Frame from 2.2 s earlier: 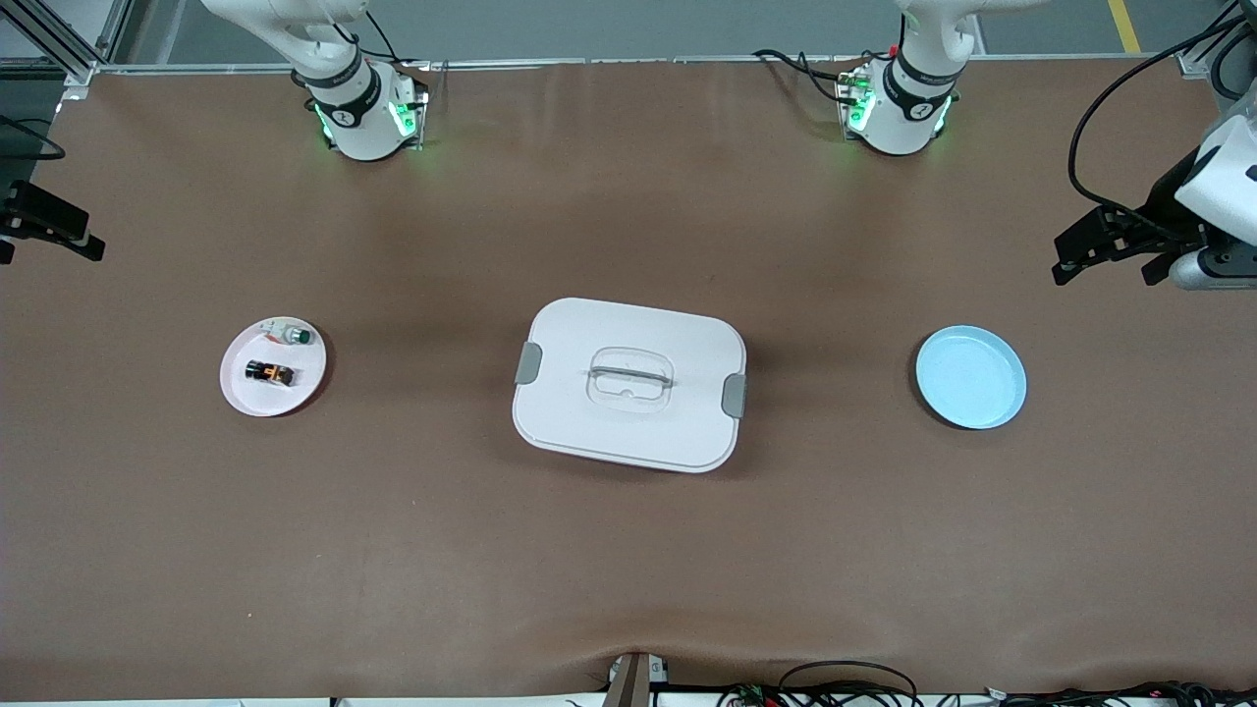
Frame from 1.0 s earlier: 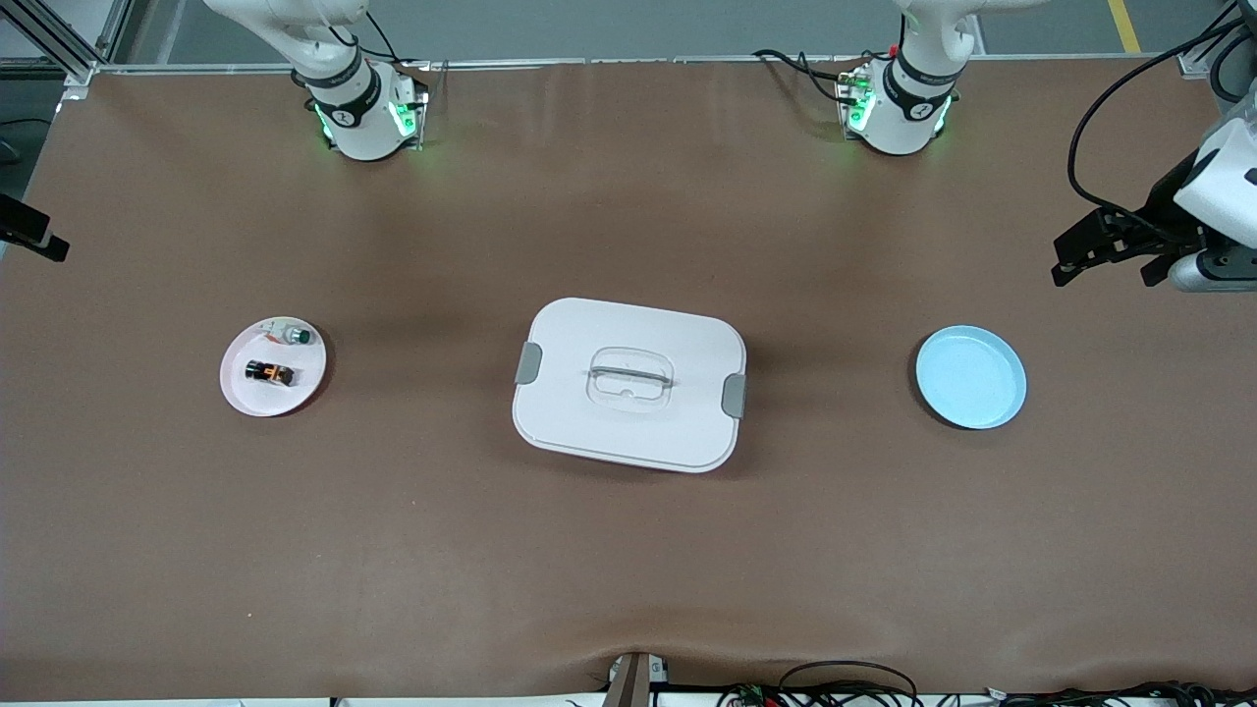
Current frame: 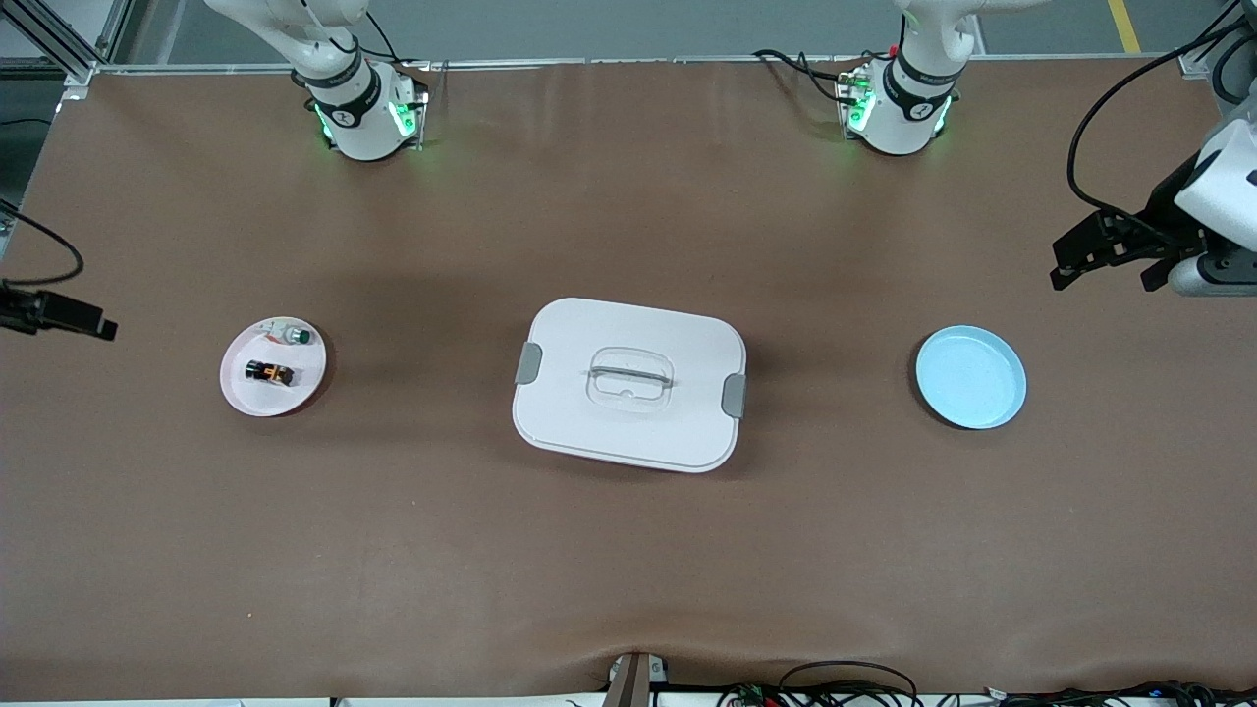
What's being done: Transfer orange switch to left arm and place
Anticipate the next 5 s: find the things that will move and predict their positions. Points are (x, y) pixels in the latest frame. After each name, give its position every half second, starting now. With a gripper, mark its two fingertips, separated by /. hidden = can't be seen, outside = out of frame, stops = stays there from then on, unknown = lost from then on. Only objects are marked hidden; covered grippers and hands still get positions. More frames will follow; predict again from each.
robot's left gripper: (1057, 284)/(1140, 285) (1058, 322)/(1138, 323) (1062, 362)/(1143, 361) (1065, 379)/(1144, 378) (1069, 379)/(1149, 378) (1068, 329)/(1149, 328) (1055, 267)/(1137, 265) (1050, 254)/(1133, 252) (1052, 282)/(1133, 280) (1052, 347)/(1131, 344) (1061, 383)/(1138, 379)
robot's right gripper: (39, 326)/(111, 331) (45, 338)/(118, 344) (93, 330)/(164, 336) (138, 339)/(202, 345) (180, 362)/(235, 369) (202, 366)/(253, 373) (213, 366)/(263, 374) (224, 368)/(273, 375) (229, 368)/(278, 375) (236, 369)/(284, 376) (240, 370)/(288, 376)

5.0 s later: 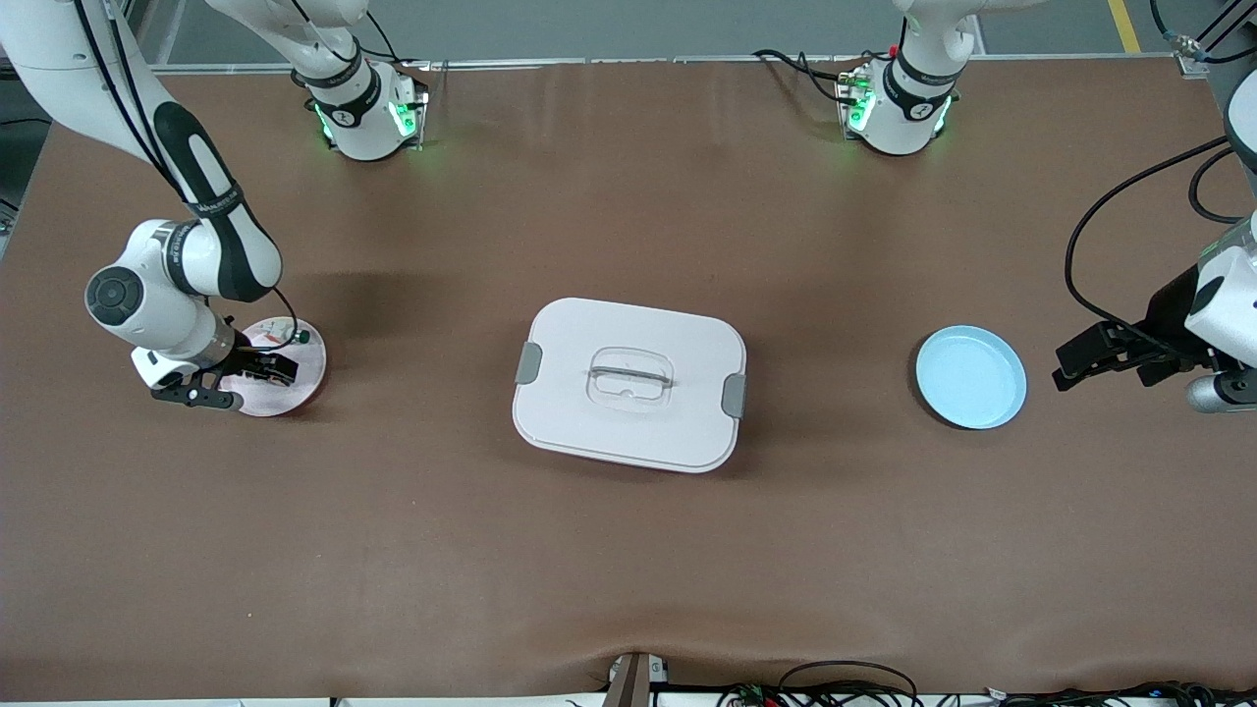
orange and black switch: (269, 373) (269, 373) (269, 372) (262, 370) (289, 369) (343, 368) (397, 367) (475, 367) (533, 358) (577, 363) (603, 371)
robot's left gripper: (1060, 384)/(1138, 379) (1062, 384)/(1140, 380) (1063, 351)/(1142, 348) (1059, 291)/(1140, 287) (1056, 270)/(1137, 267) (1010, 248)/(1078, 256) (941, 199)/(984, 222) (801, 234)/(843, 262) (695, 308)/(738, 324) (662, 345)/(705, 355) (607, 362)/(655, 373)
robot's right gripper: (240, 370)/(288, 376) (246, 372)/(285, 377) (246, 373)/(283, 377) (234, 370)/(271, 376) (247, 361)/(280, 371) (297, 355)/(329, 375) (365, 349)/(396, 378) (463, 339)/(487, 377) (523, 325)/(541, 368) (574, 329)/(584, 378) (609, 347)/(612, 398)

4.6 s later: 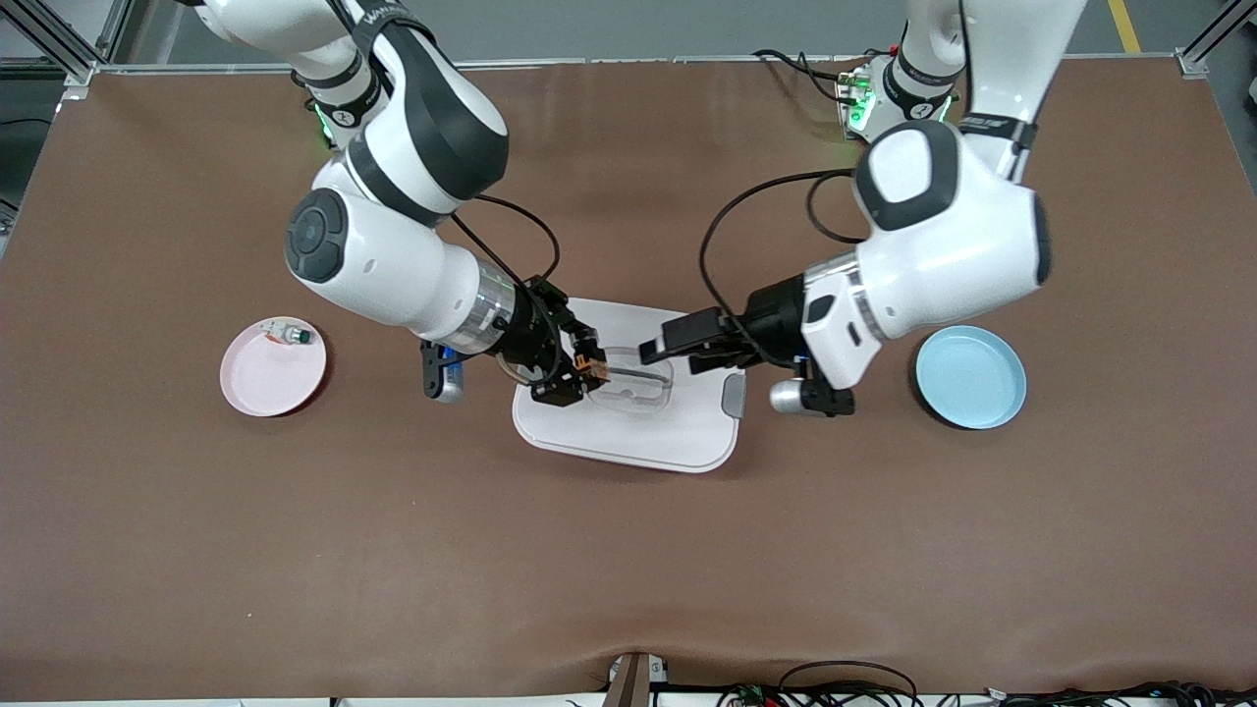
orange and black switch: (587, 365) (607, 373) (626, 379) (634, 377) (636, 379) (636, 382) (636, 385) (694, 390) (787, 366) (888, 337) (948, 325)
robot's left gripper: (642, 355)/(687, 365) (610, 366)/(657, 380) (611, 371)/(658, 387) (607, 370)/(654, 385) (609, 374)/(638, 386) (612, 378)/(632, 386) (616, 380)/(636, 388) (676, 392)/(698, 400) (771, 366)/(794, 375) (877, 336)/(903, 343) (938, 325)/(966, 328)
robot's right gripper: (585, 335)/(593, 384) (612, 347)/(615, 398) (620, 342)/(621, 394) (632, 337)/(632, 390) (634, 339)/(633, 392) (636, 342)/(636, 395) (629, 334)/(629, 404) (559, 324)/(576, 392) (439, 317)/(473, 377) (320, 309)/(370, 352) (216, 300)/(278, 328)

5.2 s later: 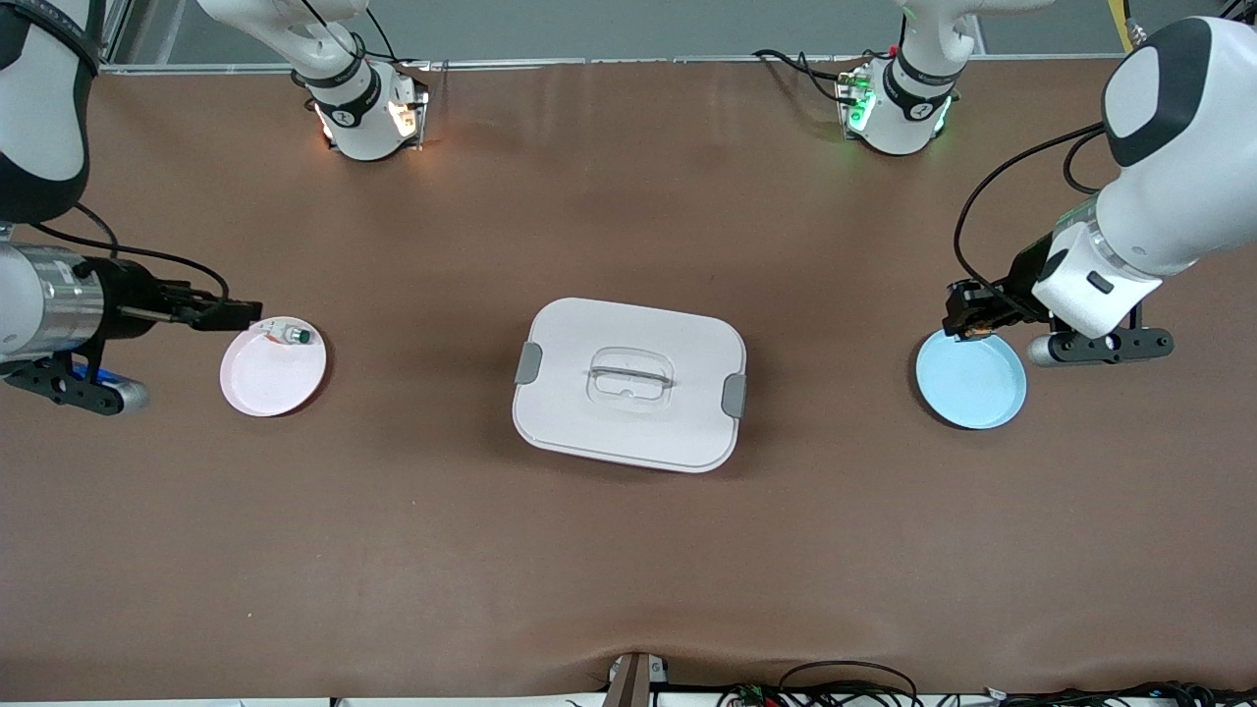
orange and black switch: (960, 324) (962, 336) (965, 347) (967, 359) (969, 371) (970, 385) (970, 387) (970, 380) stops
robot's left gripper: (948, 329)/(976, 328) (955, 349)/(977, 334) (943, 375)/(959, 355) (963, 383)/(974, 361) (976, 393)/(982, 371) (985, 408)/(987, 386) (975, 403)/(976, 381) (980, 392)/(982, 371) stops
robot's right gripper: (189, 289)/(256, 308) (121, 290)/(193, 297) (116, 293)/(190, 298) (107, 307)/(182, 312) (71, 286)/(151, 292) (57, 276)/(141, 281) (47, 263)/(131, 268) (53, 258)/(134, 263) (64, 244)/(145, 247) (60, 246)/(142, 250) (53, 247)/(134, 251)

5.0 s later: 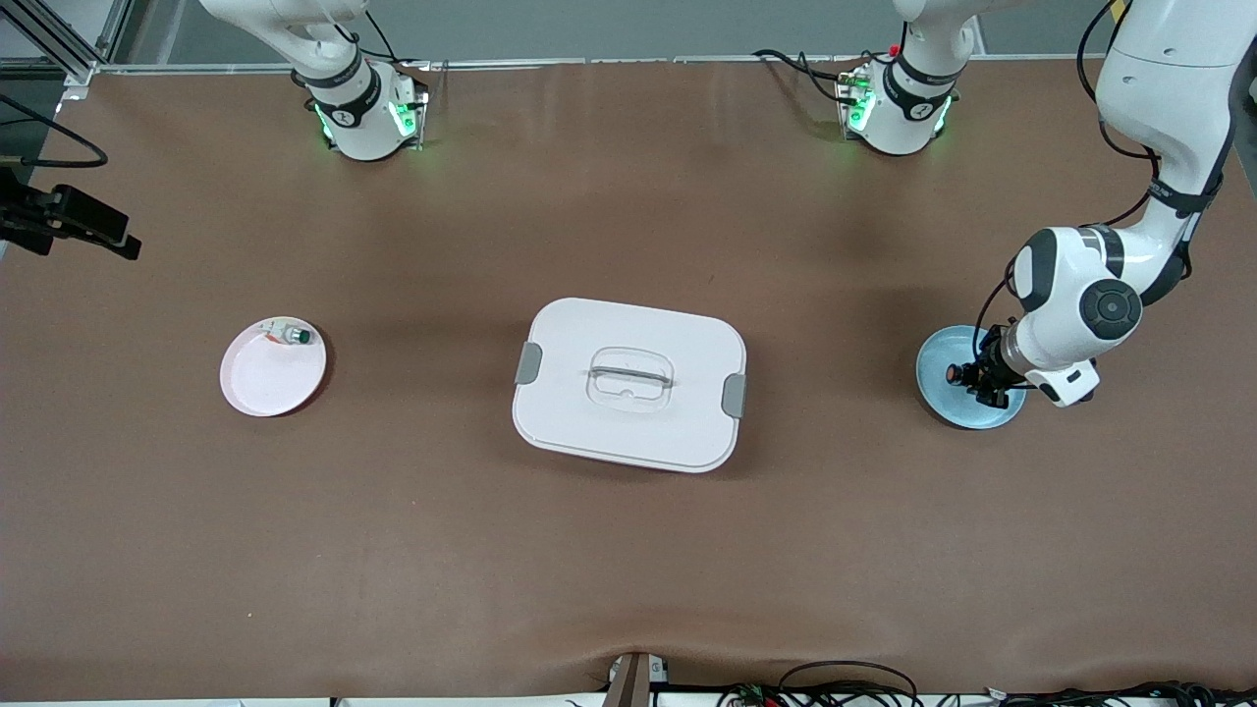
robot's left gripper: (974, 390)/(975, 370) (982, 409)/(984, 362) (978, 413)/(992, 367) (960, 408)/(998, 377) (943, 393)/(996, 383) (945, 394)/(1001, 393) (964, 406)/(1024, 403) (979, 405)/(1042, 399) (984, 402)/(1047, 395) (999, 386)/(1064, 380) (1017, 350)/(1085, 344)

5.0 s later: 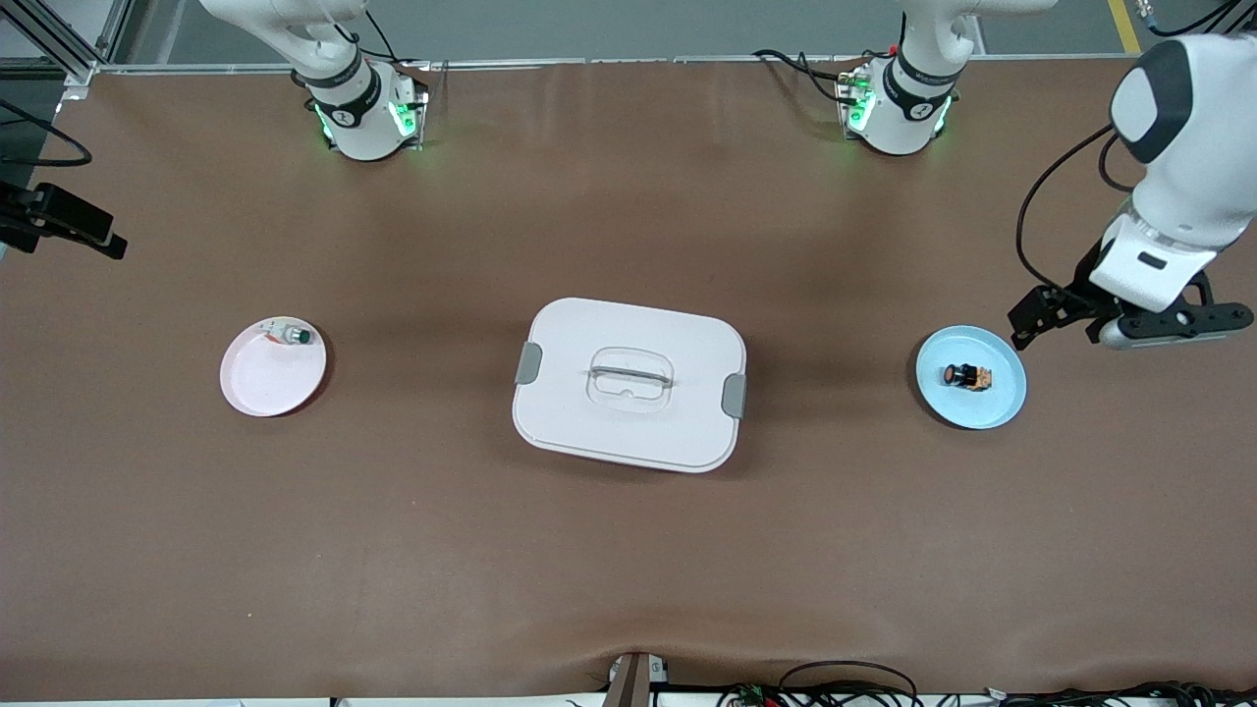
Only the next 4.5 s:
robot's left gripper: (1019, 345)/(1087, 339) (1059, 285)/(1136, 279) (1087, 257)/(1171, 252) (1079, 254)/(1165, 253) (1065, 267)/(1148, 266) (1059, 255)/(1141, 257) stops

